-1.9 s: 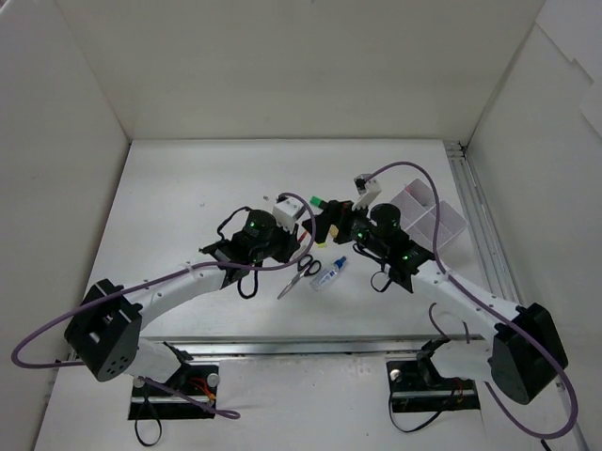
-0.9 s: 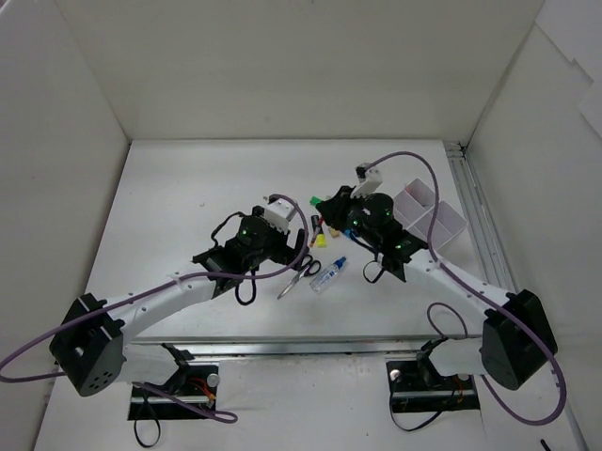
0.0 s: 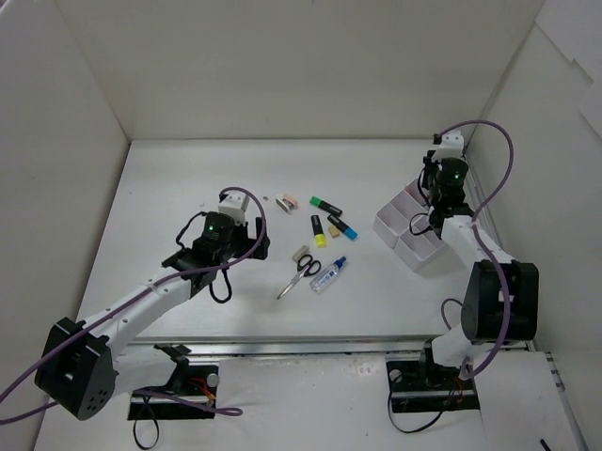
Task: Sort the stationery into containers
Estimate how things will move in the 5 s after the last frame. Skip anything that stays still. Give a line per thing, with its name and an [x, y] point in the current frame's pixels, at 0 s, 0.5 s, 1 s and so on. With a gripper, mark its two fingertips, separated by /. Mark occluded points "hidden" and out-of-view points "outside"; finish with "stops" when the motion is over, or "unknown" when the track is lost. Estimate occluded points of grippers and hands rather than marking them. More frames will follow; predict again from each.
blue-capped highlighter: [342, 226] [342, 226] [342, 226] [342, 226] [342, 226] [342, 226] [342, 226] hidden hidden hidden [454, 196]
robot's left gripper: [238, 236]/[269, 241] [234, 243]/[265, 246] [232, 246]/[262, 248] [225, 256]/[255, 255] [222, 258]/[253, 256] [216, 256]/[247, 253] [213, 256]/[243, 252] [215, 254]/[246, 251] [214, 254]/[245, 251] [213, 256]/[244, 253] [206, 245]/[238, 240]
robot's right gripper: [431, 166]/[433, 166] [419, 183]/[431, 183] [393, 165]/[427, 159] [347, 211]/[374, 195] [332, 239]/[353, 222] [340, 243]/[357, 228] [345, 235]/[348, 231] [354, 213]/[357, 207] [416, 196]/[416, 189] [452, 215]/[453, 208] [460, 216]/[460, 210]

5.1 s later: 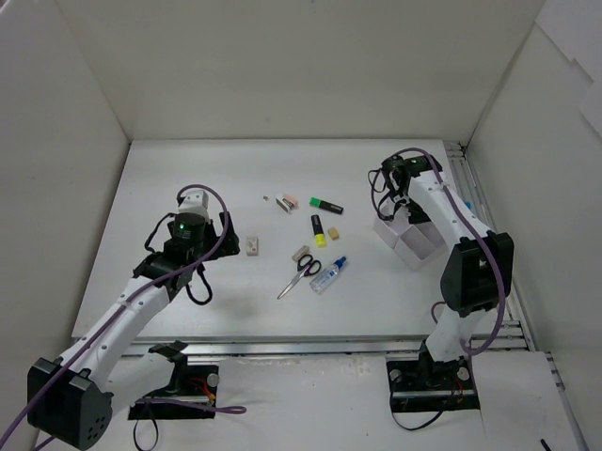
robot's left gripper: [205, 243]/[237, 238] [203, 244]/[235, 239] [200, 246]/[233, 240] [198, 244]/[231, 238] [193, 250]/[226, 244] [195, 266]/[227, 261] [196, 265]/[228, 261] [192, 265]/[224, 261] [188, 264]/[221, 259] [188, 261]/[221, 256] [194, 259]/[227, 255]
robot's right gripper: [460, 215]/[459, 209] [462, 217]/[461, 211] [459, 213]/[457, 203] [449, 214]/[442, 182] [348, 185]/[352, 152] [318, 213]/[333, 190] [317, 209]/[329, 189] [312, 203]/[320, 192] [320, 212]/[321, 209] [318, 201]/[322, 196] [401, 163]/[409, 163]

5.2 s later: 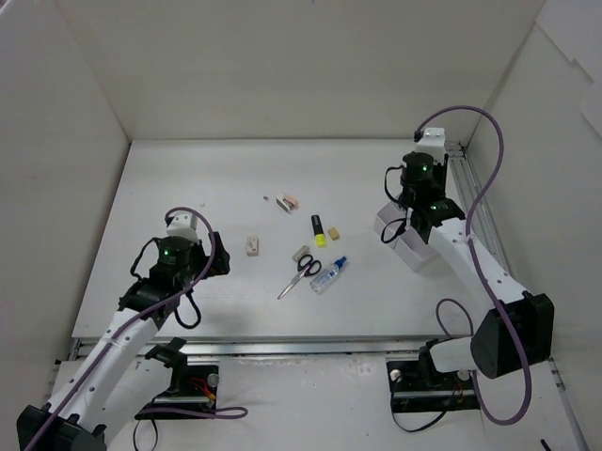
yellow-capped highlighter: [318, 231] [318, 231] [318, 231] [318, 231] [318, 231] [318, 231] [318, 231] [316, 231] [323, 219] [400, 167] hidden
robot's right gripper: [428, 176]/[435, 176] [457, 191]/[464, 193] [448, 200]/[455, 202] [441, 203]/[456, 207] [416, 178]/[453, 181] [325, 215]/[354, 207] [306, 231]/[327, 225] [308, 233]/[317, 230] [317, 222]/[322, 219] [378, 167]/[379, 160] [441, 209]/[440, 202]

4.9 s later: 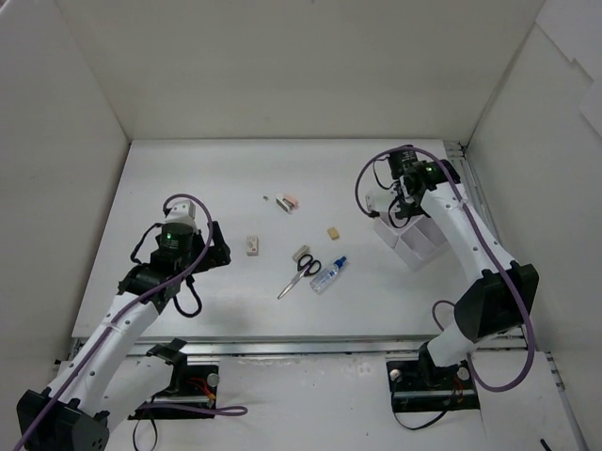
clear bottle with blue cap: [328, 274] [328, 274] [328, 274] [328, 274] [328, 274] [328, 274] [328, 274] [328, 274] hidden [405, 181] [411, 178]
robot's left gripper: [196, 256]/[228, 249] [186, 256]/[219, 247] [186, 257]/[219, 248] [186, 256]/[219, 247] [185, 254]/[218, 245] [197, 263]/[228, 256] [198, 270]/[228, 263] [200, 273]/[230, 266] [200, 272]/[230, 266] [200, 271]/[230, 264] [202, 262]/[233, 255]
robot's right gripper: [433, 204]/[432, 198] [464, 217]/[462, 210] [457, 220]/[455, 215] [458, 227]/[452, 208] [432, 198]/[431, 162] [343, 197]/[374, 179] [321, 254]/[352, 259] [321, 263]/[344, 273] [331, 261]/[339, 264] [380, 193]/[389, 194] [408, 174]/[418, 173]

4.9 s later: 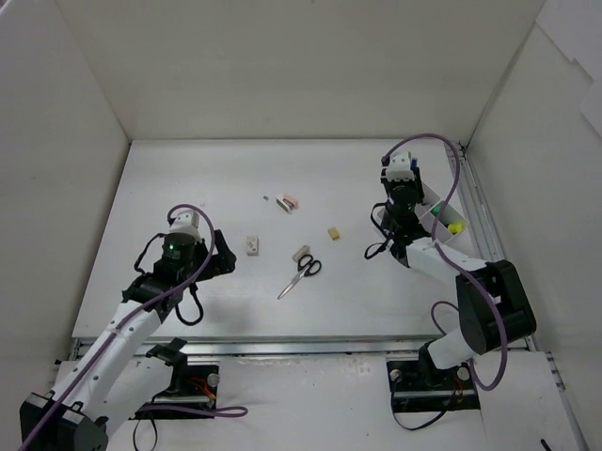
clear bottle with blue cap: [411, 178] [409, 181] [411, 195] [413, 217] [414, 216] [414, 216] [415, 215] [416, 216] [415, 216] [416, 216] hidden
robot's left gripper: [203, 264]/[233, 257] [204, 258]/[235, 250] [204, 258]/[235, 250] [200, 256]/[231, 248] [199, 260]/[230, 253] [199, 262]/[231, 255] [201, 257]/[232, 252] [225, 245]/[255, 246] [252, 240]/[280, 250] [270, 234]/[294, 251] [292, 238]/[309, 255]
robot's right gripper: [405, 175]/[414, 175] [404, 180]/[413, 179] [407, 192]/[416, 191] [378, 187]/[411, 182] [325, 213]/[355, 205] [325, 233]/[342, 229] [338, 236]/[341, 235] [425, 221]/[429, 222] [432, 230]/[436, 231] [415, 220]/[445, 227] [395, 222]/[427, 228]

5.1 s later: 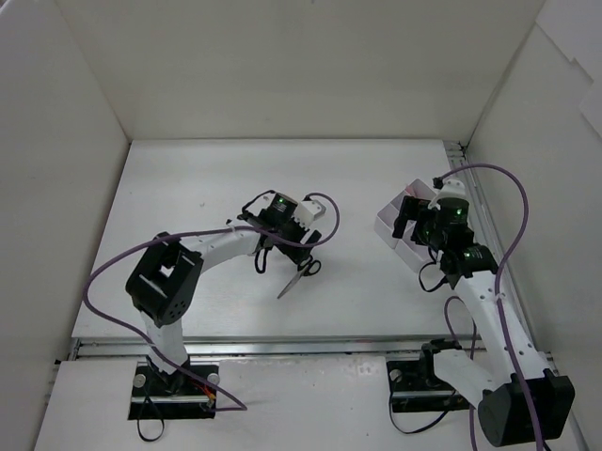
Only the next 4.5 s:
clear bottle with blue cap: hidden hidden hidden [417, 215] [417, 215] hidden [414, 216] [404, 210] hidden [403, 210]
off-white eraser: hidden hidden [305, 239] [317, 255] [317, 256] hidden hidden hidden hidden hidden
robot's left gripper: [292, 241]/[308, 256] [299, 251]/[300, 251] [301, 244]/[301, 245] [315, 256]/[315, 257] [316, 259]/[316, 260] [279, 236]/[301, 258] [227, 237]/[260, 244] [223, 243]/[256, 248] [210, 253]/[244, 251] [202, 267]/[235, 260]
robot's right gripper: [395, 223]/[428, 229] [397, 228]/[430, 233] [375, 240]/[403, 235] [325, 261]/[336, 242] [318, 256]/[318, 255] [384, 225]/[386, 224] [437, 218]/[439, 218] [424, 212]/[445, 216] [361, 228]/[389, 222] [316, 253]/[329, 252]

